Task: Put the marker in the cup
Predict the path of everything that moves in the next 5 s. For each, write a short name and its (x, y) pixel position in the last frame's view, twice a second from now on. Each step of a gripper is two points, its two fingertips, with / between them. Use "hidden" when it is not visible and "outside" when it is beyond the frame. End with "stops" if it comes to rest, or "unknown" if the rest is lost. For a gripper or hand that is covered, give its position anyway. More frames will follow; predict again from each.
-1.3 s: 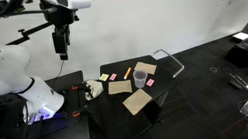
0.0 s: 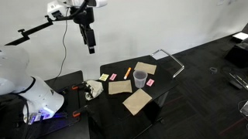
gripper: (93, 53)/(87, 44) (109, 50)/(100, 45) (119, 54)/(108, 50) (121, 59)/(111, 56) (122, 61)/(112, 58) (122, 61)/(112, 58) (127, 62)/(116, 60) (128, 66)/(118, 64) (130, 69)/(119, 66) (133, 70)/(122, 68) (134, 71)/(126, 70)

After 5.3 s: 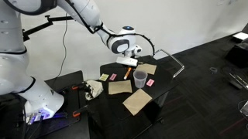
orange marker: (127, 73) (128, 70) (129, 67) (130, 58) (131, 50) (130, 46) (132, 45) (136, 44) (137, 45) (136, 47) (135, 49)
gripper: (133, 71)/(128, 71) (132, 71)/(130, 71) (132, 64)/(130, 64) (135, 54)/(133, 54) (135, 46)/(133, 46) (133, 43)/(131, 42) (135, 43)/(133, 42) (140, 41)/(138, 41) (145, 39)/(144, 38) (142, 41)/(142, 40) (135, 46)/(137, 46)

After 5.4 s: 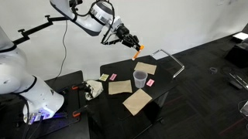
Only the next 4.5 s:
orange marker: (138, 53) (142, 57) (143, 58) (146, 58) (145, 67) (143, 72) (142, 80) (141, 82) stops
gripper: (139, 50)/(141, 49) (143, 55)/(145, 54) (143, 56)/(145, 55) (146, 56)/(148, 55) (145, 66)/(147, 65) (144, 70)/(145, 69) (141, 73)/(144, 71) (138, 72)/(146, 68) (136, 63)/(145, 58) (132, 55)/(142, 50)

